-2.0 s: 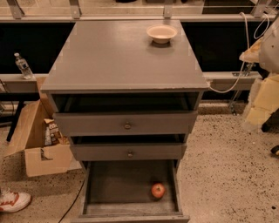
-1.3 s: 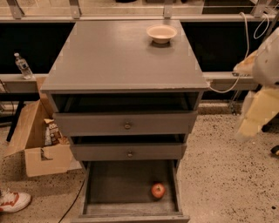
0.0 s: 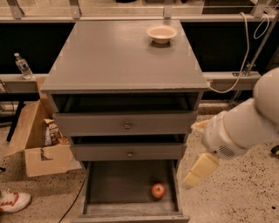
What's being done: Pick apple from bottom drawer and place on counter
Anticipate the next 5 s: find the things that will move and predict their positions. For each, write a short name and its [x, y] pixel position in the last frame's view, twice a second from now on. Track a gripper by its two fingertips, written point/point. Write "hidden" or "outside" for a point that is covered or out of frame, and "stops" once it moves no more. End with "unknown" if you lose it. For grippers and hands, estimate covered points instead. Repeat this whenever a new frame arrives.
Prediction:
robot gripper with yellow fingers: [191, 127]/[185, 186] [180, 134]/[167, 189] [176, 137]/[161, 190] [173, 144]/[161, 193] [169, 154]/[162, 197] [168, 154]/[161, 197] [168, 154]/[165, 196] [168, 158]/[168, 197] [167, 160]/[169, 198] [165, 163]/[166, 199] [164, 165]/[164, 199]

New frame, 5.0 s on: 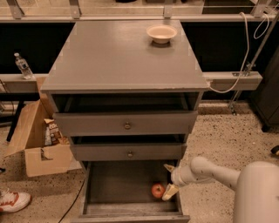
red apple: [158, 190] [158, 190] [158, 190] [158, 190] [158, 190] [158, 191] [159, 190] [164, 188] [169, 186] [173, 184] [182, 180]
robot gripper with yellow fingers: [164, 165]/[164, 199] [163, 167]/[162, 200] [163, 170]/[161, 202] [162, 173]/[161, 204] [160, 176]/[159, 206] [157, 183]/[156, 201] [157, 182]/[157, 200] [161, 179]/[163, 198] [164, 176]/[169, 196] [168, 174]/[173, 195] [177, 169]/[184, 193]

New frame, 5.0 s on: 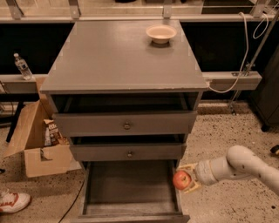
red apple: [182, 180] [189, 175] [191, 170] [197, 161] [210, 141] [213, 133] [208, 118] [200, 89] [192, 62] [183, 54] [168, 44]
robot gripper with yellow fingers: [177, 169]/[184, 193] [184, 162]/[191, 189] [186, 157]/[194, 184] [191, 147]/[200, 175] [203, 127]/[212, 156] [205, 118]/[215, 148] [198, 104]/[209, 134] [192, 74]/[201, 105] [184, 47]/[194, 78] [175, 40]/[183, 70] [164, 31]/[166, 57]

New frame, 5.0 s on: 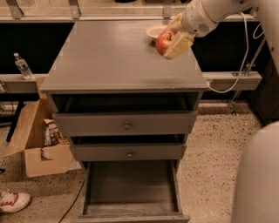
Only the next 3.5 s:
red apple: [168, 44] [158, 45] [155, 44] [148, 47] [141, 49] [137, 51] [137, 52] [139, 52]
robot gripper with yellow fingers: [164, 31]/[166, 57] [157, 33]/[154, 57] [154, 33]/[150, 56] [148, 36]/[141, 55] [142, 40]/[132, 54] [139, 42]/[127, 54] [139, 44]/[126, 55] [141, 44]/[129, 55]

